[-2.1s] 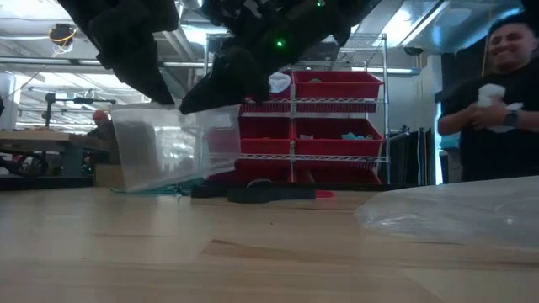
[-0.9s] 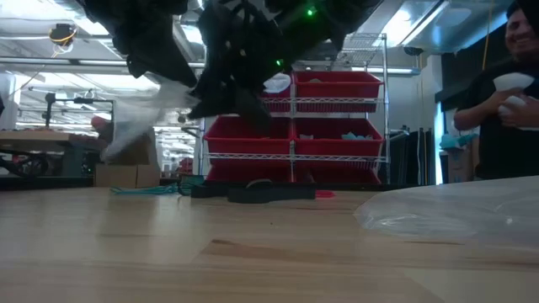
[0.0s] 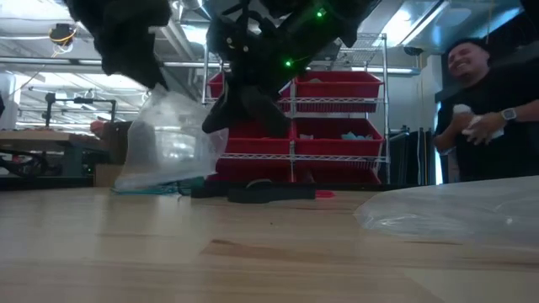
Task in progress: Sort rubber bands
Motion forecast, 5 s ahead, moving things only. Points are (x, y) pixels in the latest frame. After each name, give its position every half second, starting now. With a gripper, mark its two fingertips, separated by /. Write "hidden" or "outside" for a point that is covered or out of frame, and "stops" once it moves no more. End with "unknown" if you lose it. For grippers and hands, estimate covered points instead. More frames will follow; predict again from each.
small clear zip bag: (171, 141) (179, 138) (177, 139) (179, 136) (182, 128) (185, 126) (191, 126) (196, 127) (203, 123) (182, 120) (181, 113)
robot's left gripper: (167, 91)/(168, 90) (182, 87)/(187, 76) (191, 114)/(197, 105) (191, 141)/(193, 139) (192, 108)/(192, 108) (193, 101)/(193, 101) (192, 103)/(192, 103) (198, 99)/(198, 99) (202, 94)/(202, 94) (205, 89)/(205, 89) (206, 80)/(206, 80)
robot's right gripper: (205, 129)/(205, 129) (204, 126)/(204, 126) (203, 126)/(203, 126) (203, 126)/(203, 126) (200, 126)/(200, 126) (200, 127)/(200, 127) (211, 82)/(214, 82) (194, 81)/(203, 84) (193, 92)/(199, 95) (189, 107)/(199, 112) (186, 88)/(203, 93)

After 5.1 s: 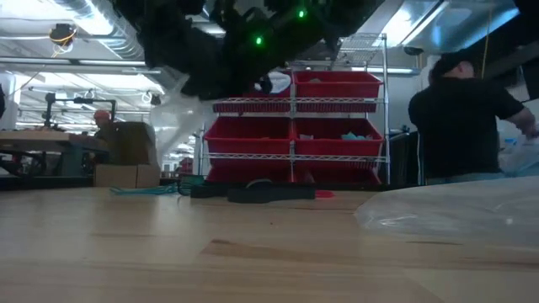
small clear zip bag: (180, 112) (186, 124) (180, 119) (167, 97) (170, 83) (155, 90) (140, 72) (129, 54) (131, 40) (121, 47) (122, 53)
robot's left gripper: (207, 75)/(207, 75) (197, 81)/(197, 81) (188, 70)/(188, 70) (187, 64)/(187, 64) (199, 54)/(199, 54) (199, 67)/(199, 67) (202, 55)/(202, 55) (203, 46)/(203, 46) (190, 39)/(187, 31) (177, 41)/(169, 30) (176, 50)/(173, 46)
robot's right gripper: (183, 98)/(199, 101) (187, 113)/(201, 116) (176, 92)/(188, 96) (180, 63)/(192, 69) (181, 89)/(193, 92) (178, 80)/(191, 83) (156, 75)/(169, 78) (150, 57)/(162, 57) (148, 50)/(161, 51) (145, 45)/(159, 47) (145, 44)/(158, 47)

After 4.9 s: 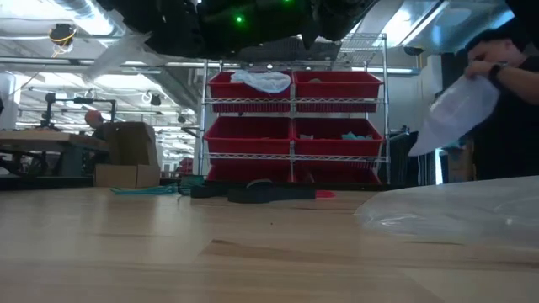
small clear zip bag: (123, 53) (121, 52) (118, 51) (111, 42) (106, 10) (118, 2) hidden hidden hidden hidden hidden
robot's left gripper: (177, 47)/(172, 40) (175, 50)/(173, 48) (176, 50)/(174, 48) (177, 29)/(175, 24) outside outside outside outside outside outside outside
robot's right gripper: (145, 43)/(158, 45) (143, 44)/(156, 47) (144, 46)/(157, 48) (133, 16)/(155, 23) outside outside outside outside outside outside outside

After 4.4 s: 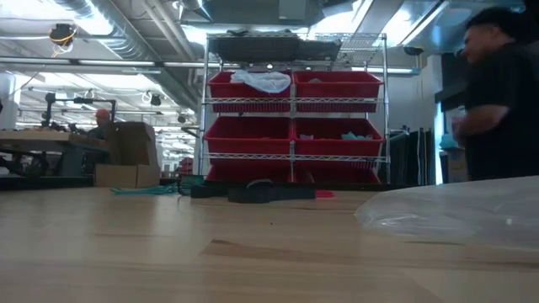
small clear zip bag: hidden hidden (139, 21) (124, 22) (127, 28) (127, 33) (128, 33) (130, 29) (139, 38) (129, 33) (120, 33)
robot's left gripper: outside outside outside outside outside (127, 1)/outside (146, 14)/(137, 9) outside (162, 4)/outside (161, 5)/outside (157, 8)/outside
robot's right gripper: outside outside outside outside/(152, 10) (131, 5)/(153, 16) (134, 9)/(155, 19) (131, 7)/(152, 19) (125, 5)/(145, 17) (133, 21)/(156, 37) (130, 12)/(153, 37) (119, 11)/(147, 43)

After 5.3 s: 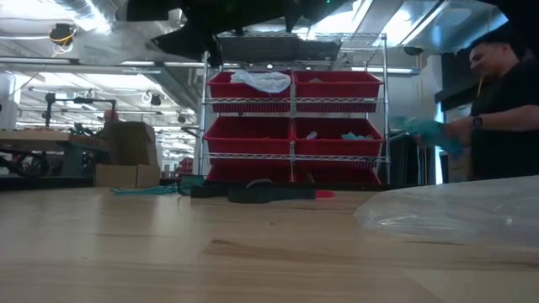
small clear zip bag: (120, 40) (111, 44) (101, 38) (103, 32) (105, 27) (104, 27) (103, 31) (140, 76) (178, 120) (164, 123) (153, 116)
robot's left gripper: (155, 7)/outside (138, 19)/(135, 15) (123, 27)/(123, 27) (103, 23)/(103, 23) outside outside outside (119, 4)/(116, 1) (148, 26)/(141, 19) (211, 42)/(203, 30) (218, 71)/(214, 65)
robot's right gripper: (120, 17)/(147, 45) (121, 18)/(147, 44) (138, 15)/(161, 39) (211, 32)/(215, 31) (205, 3)/outside (191, 28)/(183, 11) (188, 23)/(185, 16) (201, 27)/(201, 27) (246, 85)/(246, 85) (231, 80)/(231, 80) (224, 76)/(224, 76)

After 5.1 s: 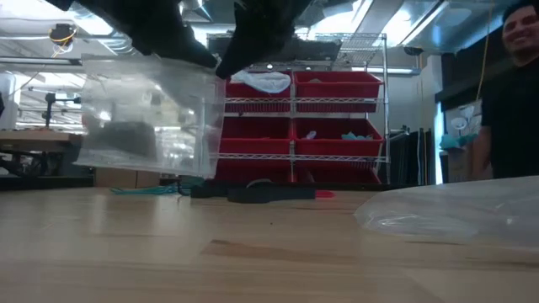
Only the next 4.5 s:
small clear zip bag: (152, 115) (163, 115) (167, 113) (159, 116) (158, 118) (155, 117) (153, 117) (151, 136) (149, 159) (147, 183)
robot's left gripper: (220, 74)/(216, 69) (220, 76)/(219, 74) (222, 72)/(221, 71) (223, 66)/(219, 59) (216, 70)/(212, 64) (217, 71)/(216, 70) (211, 72)/(211, 72) (208, 76)/(207, 75) (209, 77)/(206, 73) (169, 117)/(163, 112)
robot's right gripper: (221, 73)/(221, 73) (218, 72)/(218, 72) (221, 74)/(221, 74) (222, 75)/(222, 75) (221, 75)/(221, 75) (219, 73)/(219, 73) (221, 74)/(221, 74) (227, 80)/(227, 80) (227, 80)/(228, 80) (254, 143)/(255, 141)

